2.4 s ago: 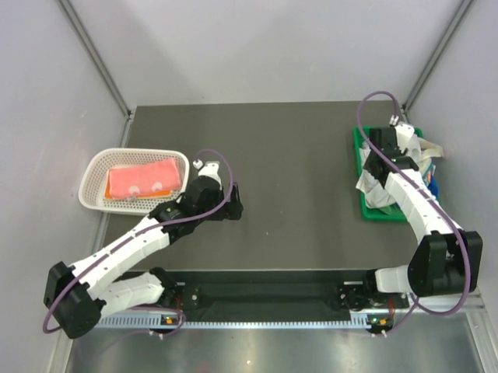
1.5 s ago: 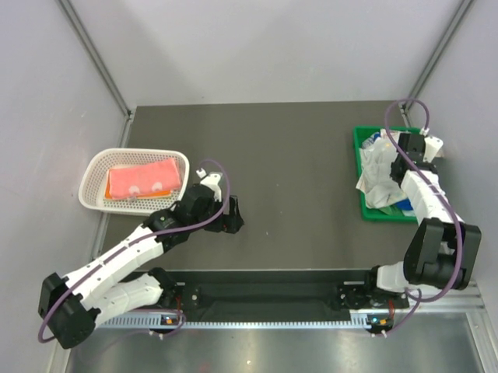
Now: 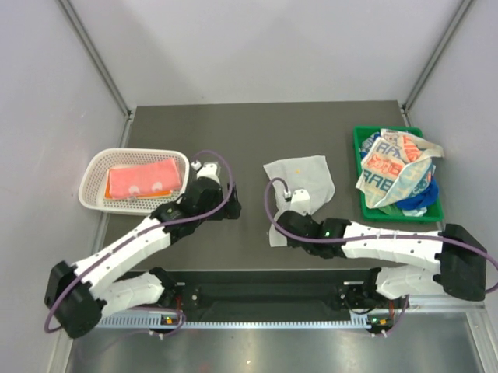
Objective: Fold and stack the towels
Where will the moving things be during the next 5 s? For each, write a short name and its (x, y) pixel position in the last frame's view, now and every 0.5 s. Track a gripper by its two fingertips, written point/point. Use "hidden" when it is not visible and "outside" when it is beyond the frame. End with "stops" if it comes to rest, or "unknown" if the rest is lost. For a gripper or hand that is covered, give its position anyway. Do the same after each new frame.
light grey towel: (298, 193) (297, 200) (296, 208) (296, 208) (296, 208) (294, 204) (291, 199) (282, 192) (273, 188) (275, 177) (281, 178)
robot's left gripper: (215, 207)/(240, 207) (240, 184)/(260, 180) (257, 179)/(273, 174) (261, 179)/(268, 177) (263, 178)/(263, 178) (260, 177)/(260, 177) (252, 159)/(252, 159) (240, 154)/(240, 154) (229, 156)/(229, 156) (227, 135)/(227, 135) (239, 130)/(239, 130)
robot's right gripper: (290, 231)/(290, 231) (280, 246)/(289, 243) (326, 171)/(335, 173) (318, 168)/(328, 170) (320, 172)/(328, 172) (321, 171)/(321, 171) (319, 157)/(319, 157) (318, 143)/(318, 143) (316, 148)/(316, 148) (323, 126)/(323, 126) (309, 127)/(309, 127)

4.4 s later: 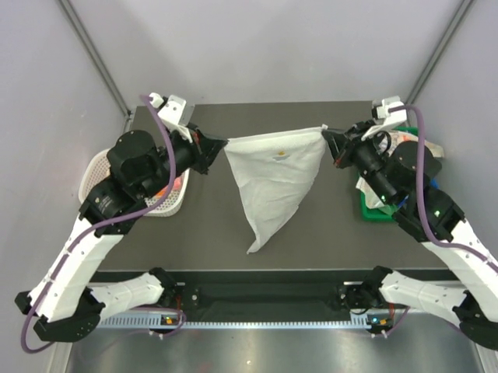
light grey towel: (274, 176) (280, 178) (284, 174) (281, 175) (237, 189) (217, 198) (233, 214) (238, 221) stops
robot's left gripper: (225, 139)/(225, 139) (238, 129)/(238, 129) (239, 126)/(239, 126) (231, 138)/(231, 138) (205, 137)/(205, 137) (227, 145)/(227, 145) (225, 192)/(225, 192) (217, 225)/(217, 225) (218, 225)/(218, 225) (219, 224)/(219, 224) (219, 220)/(219, 220)
robot's right gripper: (324, 129)/(324, 129) (311, 125)/(311, 125) (306, 120)/(306, 120) (328, 133)/(328, 133) (348, 134)/(348, 134) (289, 164)/(294, 162) (266, 177)/(274, 176) (258, 196)/(267, 194) (254, 198)/(265, 196) (252, 198)/(256, 197) (260, 200)/(260, 200)

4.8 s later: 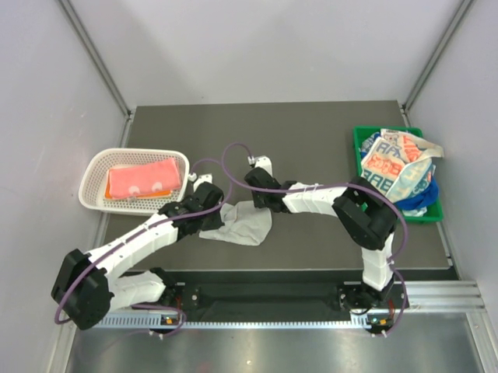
light grey towel: (239, 222) (235, 216) (246, 196) (265, 181) (259, 176) (258, 172) (264, 166) (268, 170) (268, 181) (268, 183) (267, 186)
robot's left gripper: (219, 222)/(219, 222) (224, 201)/(224, 201) (224, 166)/(224, 166) (221, 149)/(221, 149) (209, 136)/(209, 136) (212, 106)/(212, 106) (227, 106)/(227, 106) (230, 130)/(230, 130) (232, 160)/(232, 160) (234, 169)/(234, 169) (233, 173)/(233, 173)
robot's right gripper: (258, 199)/(259, 199) (266, 195)/(266, 195) (278, 155)/(278, 155) (300, 133)/(300, 133) (307, 128)/(307, 128) (298, 104)/(298, 104) (293, 94)/(293, 94) (294, 124)/(294, 124) (297, 158)/(297, 158) (299, 173)/(299, 173) (297, 180)/(297, 180)

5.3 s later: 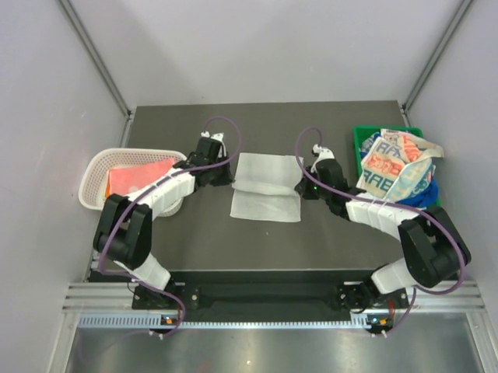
light grey towel: (267, 187) (267, 189) (267, 190) (267, 191) (267, 191) (268, 191) (268, 191) (265, 194) (260, 197) stops
robot's left gripper: (233, 181)/(233, 181) (233, 187)/(233, 187) (232, 191)/(232, 191) (232, 197)/(232, 197) (231, 202)/(234, 202) (229, 201)/(233, 201) (230, 210)/(235, 209) (226, 215)/(231, 215) (219, 204)/(226, 203) (247, 166)/(250, 166) (247, 169)/(249, 169)
robot's right gripper: (297, 188)/(297, 188) (298, 193)/(298, 193) (297, 201)/(297, 201) (297, 204)/(297, 204) (296, 207)/(299, 207) (296, 203)/(302, 203) (293, 218)/(298, 217) (295, 224)/(300, 224) (289, 195)/(295, 195) (257, 168)/(257, 168) (258, 169)/(258, 169)

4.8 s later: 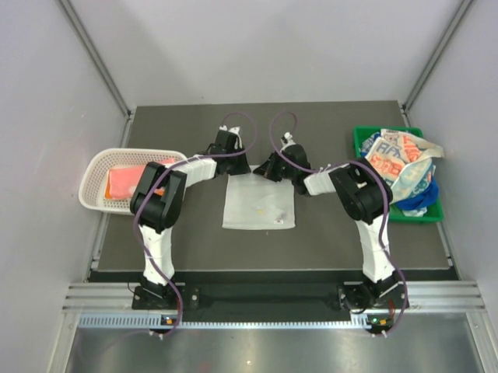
robot's left gripper: (248, 171)/(250, 170) (244, 169)/(245, 168) (239, 167)/(241, 167) (239, 167)/(240, 167) (237, 160)/(242, 159) (228, 155)/(236, 154) (230, 163)/(241, 162) (231, 163)/(240, 163) (233, 161)/(239, 161) (238, 160)/(238, 160) (232, 161)/(240, 160)
robot's right gripper: (254, 171)/(254, 171) (272, 167)/(272, 167) (280, 164)/(280, 164) (293, 162)/(293, 162) (296, 149)/(296, 149) (302, 155)/(306, 157) (297, 161)/(305, 162) (296, 167)/(303, 168) (294, 167)/(300, 166) (294, 165)/(296, 165) (294, 164)/(295, 164)

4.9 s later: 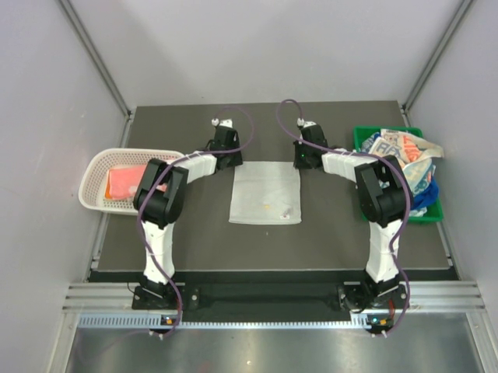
light grey towel: (266, 194) (266, 194) (266, 194) (266, 192) (265, 190) (264, 188) (264, 193) (263, 201) (263, 203) stops
robot's left gripper: (233, 161)/(240, 159) (227, 161)/(240, 159) (231, 166)/(239, 165) (232, 164)/(237, 164) (235, 164)/(235, 164) (234, 157)/(234, 157) (234, 170)/(234, 170) (230, 187)/(230, 187) (229, 196)/(229, 196) (226, 201)/(231, 200) (227, 188)/(230, 187)
robot's right gripper: (294, 164)/(295, 164) (294, 165)/(295, 164) (294, 165)/(295, 164) (294, 165)/(294, 165) (293, 165)/(293, 165) (294, 159)/(294, 159) (298, 176)/(298, 176) (297, 191)/(297, 191) (297, 201)/(297, 201) (296, 204)/(300, 204) (298, 198)/(304, 198)

